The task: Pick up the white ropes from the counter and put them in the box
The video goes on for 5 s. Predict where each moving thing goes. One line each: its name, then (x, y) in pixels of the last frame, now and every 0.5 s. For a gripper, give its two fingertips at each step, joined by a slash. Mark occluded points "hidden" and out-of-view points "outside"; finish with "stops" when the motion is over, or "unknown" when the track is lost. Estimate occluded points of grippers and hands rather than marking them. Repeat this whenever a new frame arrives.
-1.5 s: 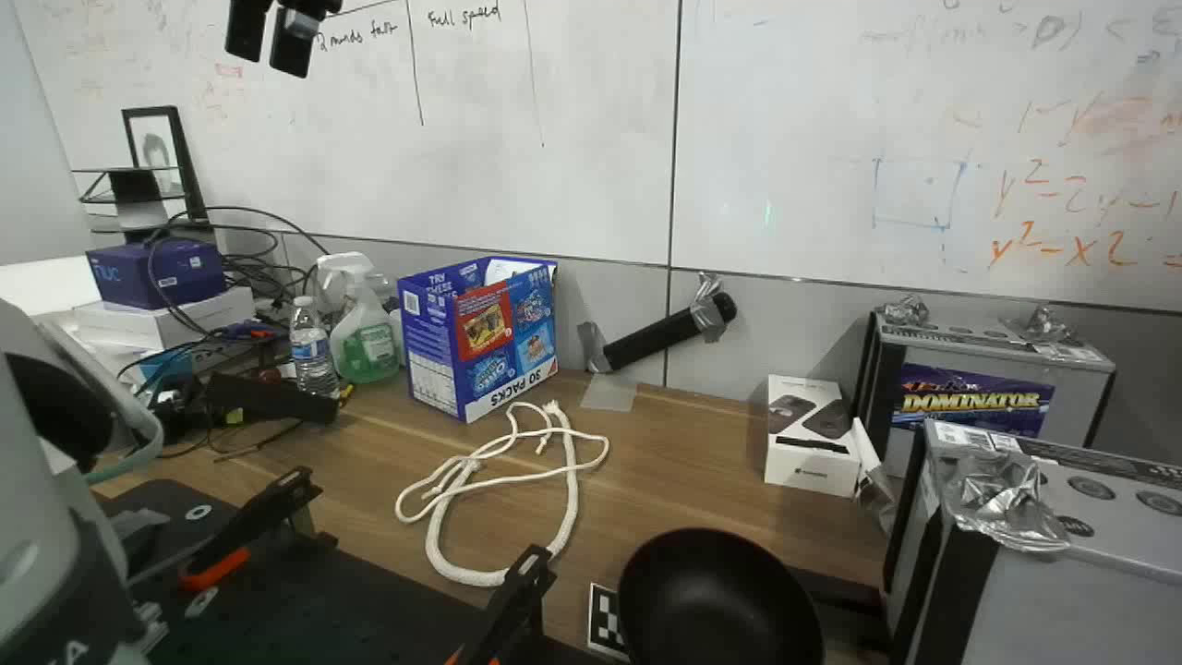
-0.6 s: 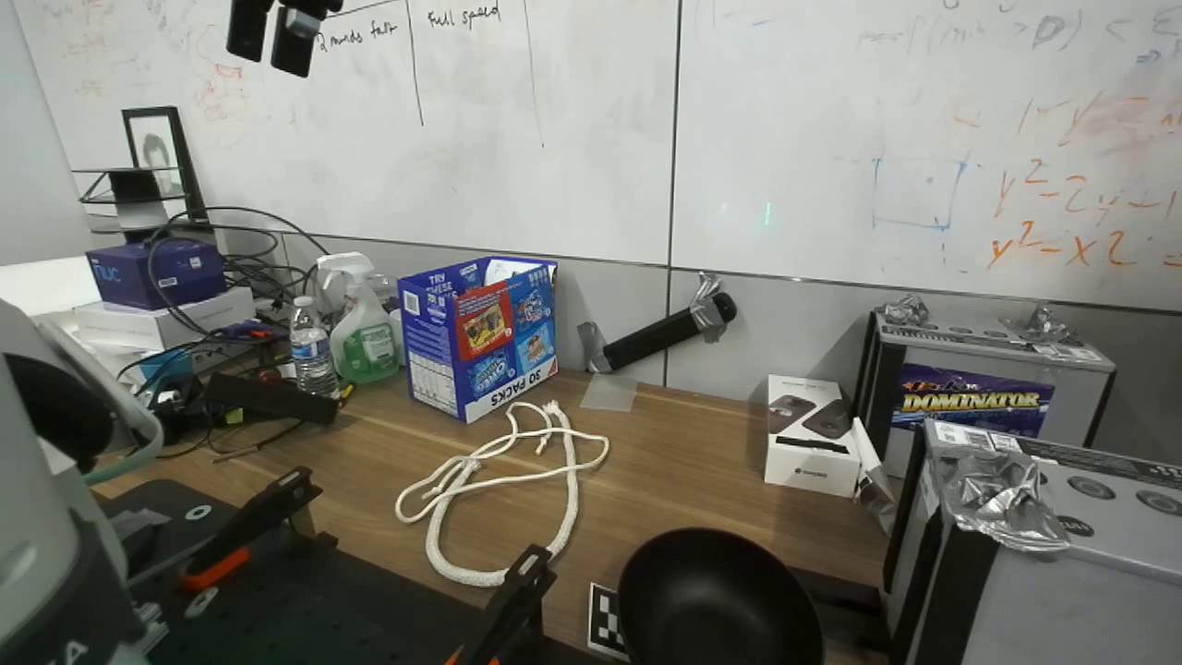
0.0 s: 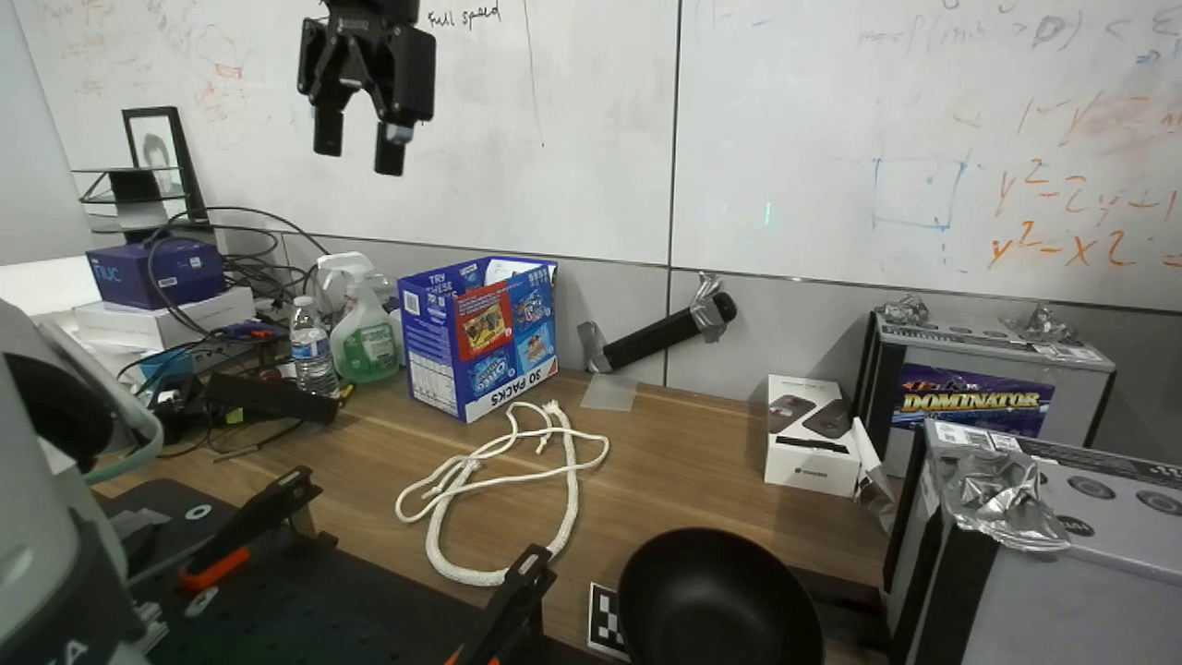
gripper: (395, 177)/(336, 161) (488, 295)/(426, 281) (525, 374)/(464, 361) (533, 414)/(476, 403) (527, 442)/(472, 431) (510, 447)/(459, 434) (501, 451)/(450, 437) (502, 455)/(452, 442) (511, 455)/(461, 444) stops

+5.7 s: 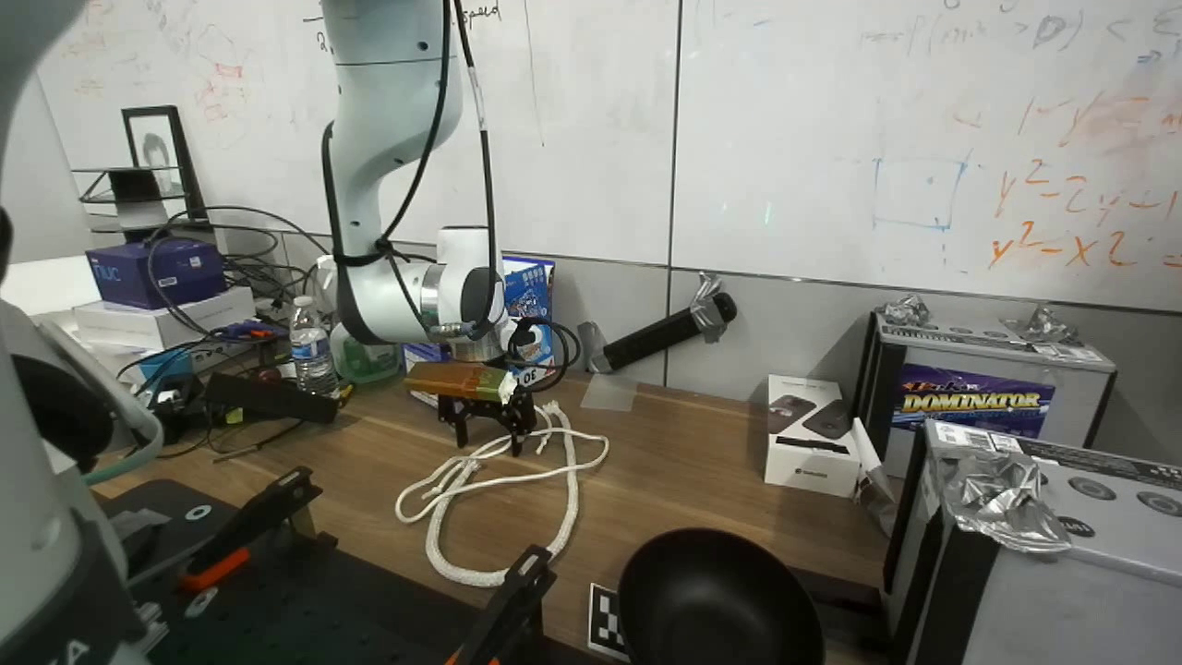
thin white rope: (500, 464) (500, 464) (500, 464) (499, 464) (495, 449) (488, 424) (472, 370) (459, 345) (461, 343) (478, 338) (484, 340)
gripper: (515, 453)/(465, 446) (514, 452)/(468, 446) (508, 453)/(491, 450) (505, 450)/(503, 450) (482, 420)/(478, 420) (453, 335)/(450, 335) (400, 226)/(397, 226) (385, 182)/(382, 182) (435, 170)/(433, 170) (478, 156)/(476, 157) (474, 169)/(473, 169)

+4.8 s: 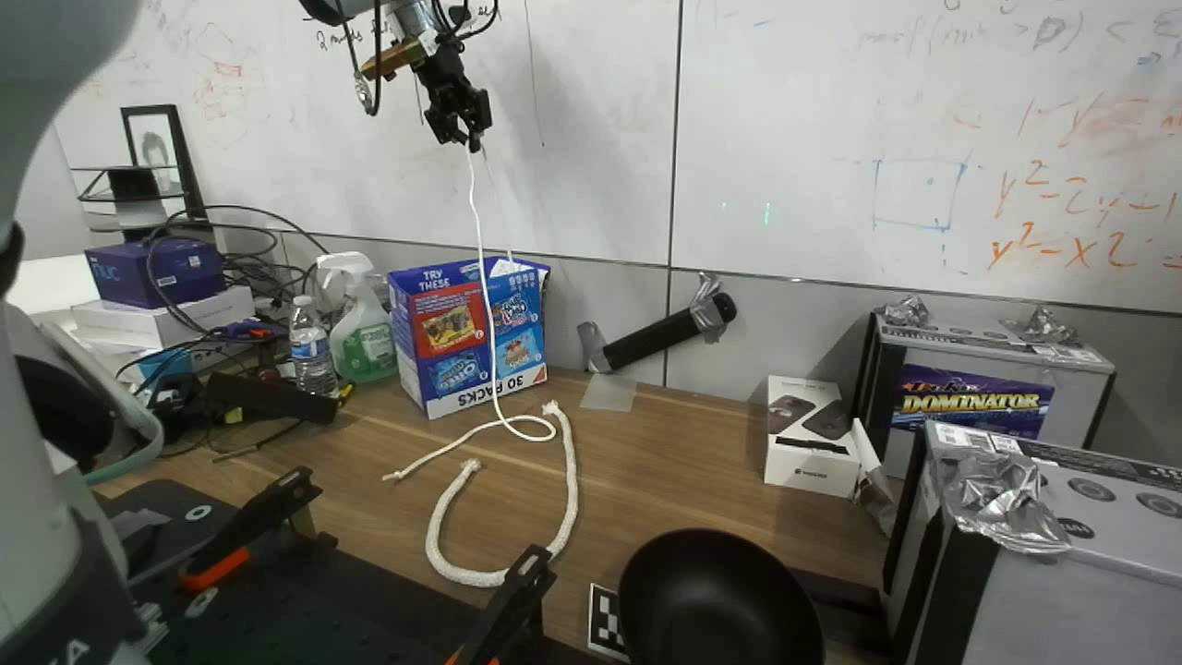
thin white rope: (488, 332) (478, 353) (475, 368) (475, 378) (475, 384) stops
gripper: (479, 154)/(478, 154) (457, 198)/(456, 198) (448, 238)/(447, 238) (445, 261)/(444, 261) (450, 278)/(448, 278) (463, 270)/(439, 271) (479, 227)/(442, 233) (496, 149)/(453, 161) (540, 130)/(486, 142) (610, 196)/(544, 202) (609, 310)/(540, 303)

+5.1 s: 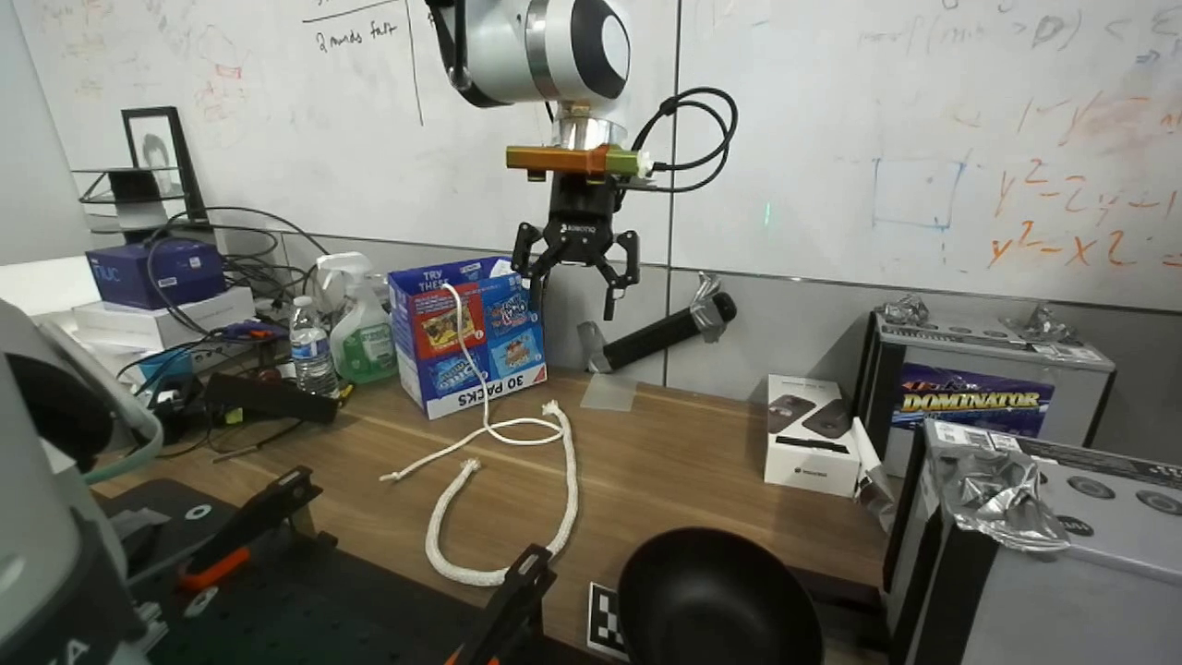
gripper: (608, 321)/(538, 314) (615, 381)/(545, 371) (632, 448)/(562, 434) (633, 500)/(564, 484) (616, 526)/(546, 508) (594, 546)/(525, 526) (598, 538)/(531, 521) (595, 533)/(529, 516) (595, 530)/(530, 513) (594, 530)/(530, 514) (583, 531)/(544, 521)

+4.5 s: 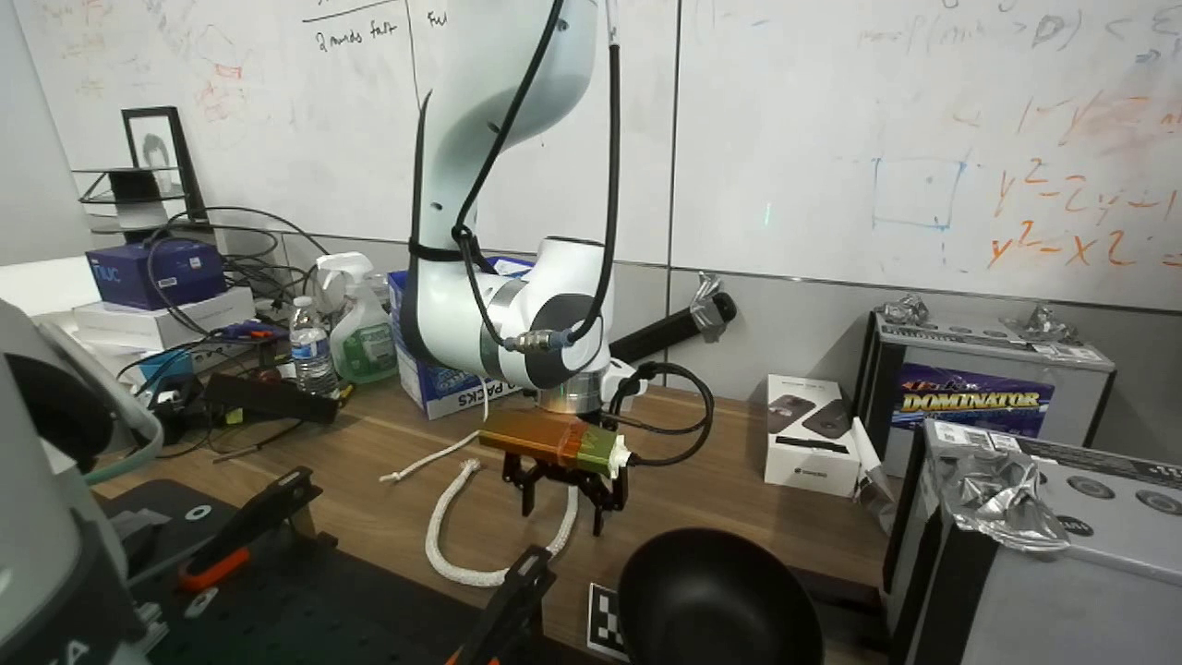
thick white rope: (506, 512) (499, 510) (493, 508) (483, 490) (463, 412) (442, 333) (442, 258) (428, 210) (428, 165) (421, 127) (456, 150)
gripper: (595, 530)/(530, 514) (584, 531)/(543, 521) (564, 525)/(553, 522) (550, 511)/(539, 509) (483, 410)/(473, 409) (444, 277)/(435, 276) (441, 172)/(432, 173) (429, 122)/(422, 124) (424, 71)/(418, 74) (413, 46)/(407, 50) (445, 72)/(439, 76)

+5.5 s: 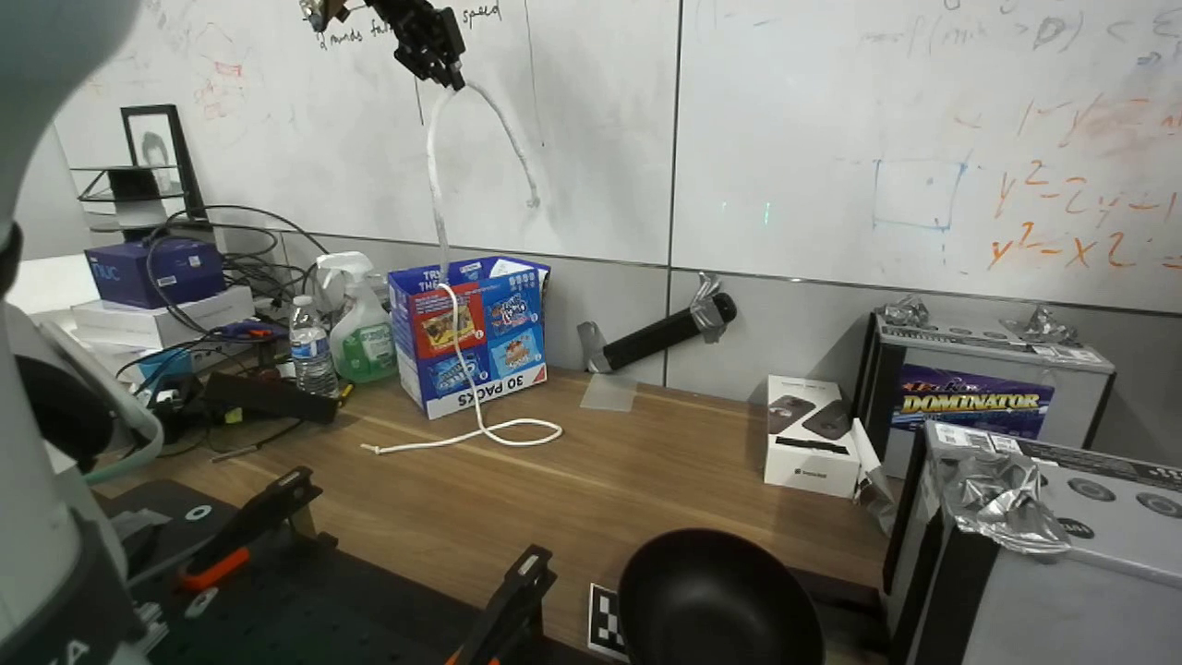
thick white rope: (471, 163) (452, 189) (431, 217) (427, 240) (433, 262) hidden hidden hidden hidden hidden hidden
gripper: (464, 88)/(459, 92) (452, 109)/(447, 113) (429, 140)/(423, 143) (425, 169)/(419, 171) (431, 190)/(424, 192) (445, 205)/(438, 206) (465, 196)/(434, 203) (493, 164)/(441, 174) (521, 195)/(451, 198) (506, 282)/(426, 275) (460, 338)/(379, 330)

